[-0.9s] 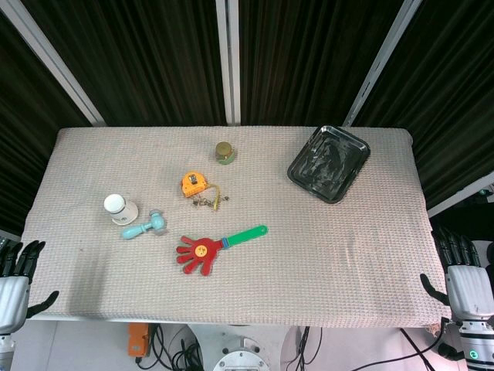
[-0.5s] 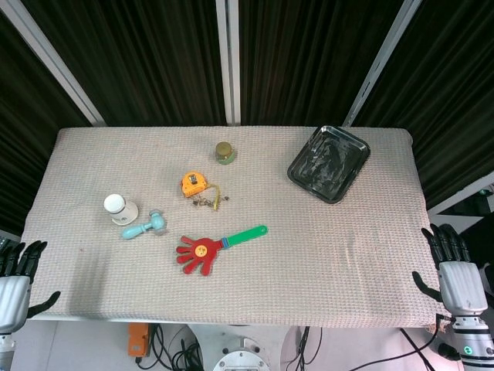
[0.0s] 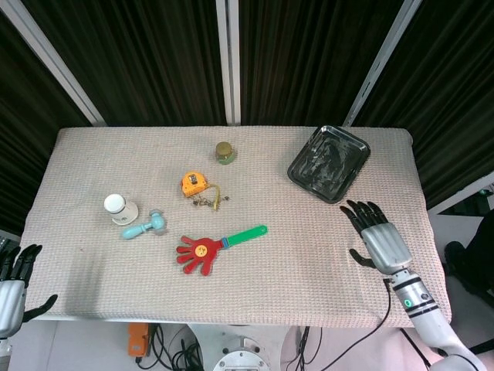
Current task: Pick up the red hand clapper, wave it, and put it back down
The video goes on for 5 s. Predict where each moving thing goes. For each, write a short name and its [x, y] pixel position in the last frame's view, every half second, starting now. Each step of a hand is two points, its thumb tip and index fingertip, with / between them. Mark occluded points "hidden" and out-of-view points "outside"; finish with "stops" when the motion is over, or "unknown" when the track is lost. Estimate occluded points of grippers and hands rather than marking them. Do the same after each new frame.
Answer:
red hand clapper with green handle: [216, 247] [216, 247] [216, 247] [216, 247] [216, 247] [216, 247] [216, 242] [218, 237] [223, 221] [234, 200] [245, 210]
left robot hand: [56, 296]/[41, 246] [55, 295]/[38, 246] [53, 296]/[36, 246] [48, 298]/[29, 248] [46, 299]/[26, 249] [44, 301]/[24, 251] [46, 301]/[26, 252] [48, 301]/[27, 251] [49, 298]/[29, 248] [52, 296]/[32, 247] [52, 297]/[33, 247]
right robot hand: [350, 250]/[340, 207] [274, 243]/[256, 203] [232, 253]/[213, 217] [226, 251]/[212, 226] [222, 251]/[211, 230] [221, 251]/[211, 232] [221, 244]/[214, 232] [223, 240]/[218, 229] [228, 225]/[225, 213] [240, 208]/[239, 193] [248, 214]/[245, 202]

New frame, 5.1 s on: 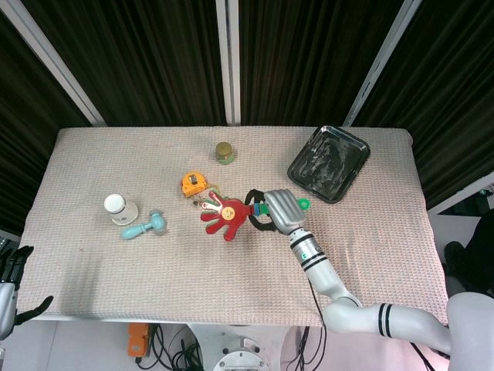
red hand clapper with green handle: [247, 212] [248, 205] [241, 193] [247, 197] [256, 199] [259, 194] [262, 181] [258, 196] [251, 203] [241, 214] [231, 231]
right robot hand: [250, 216]/[246, 204] [252, 212]/[249, 199] [246, 203]/[245, 188] [252, 204]/[249, 189] [259, 204]/[255, 191] [262, 200]/[259, 187] [266, 193]/[266, 176] [261, 203]/[259, 189] [255, 209]/[254, 196] [245, 221]/[244, 208] [234, 237]/[231, 216]

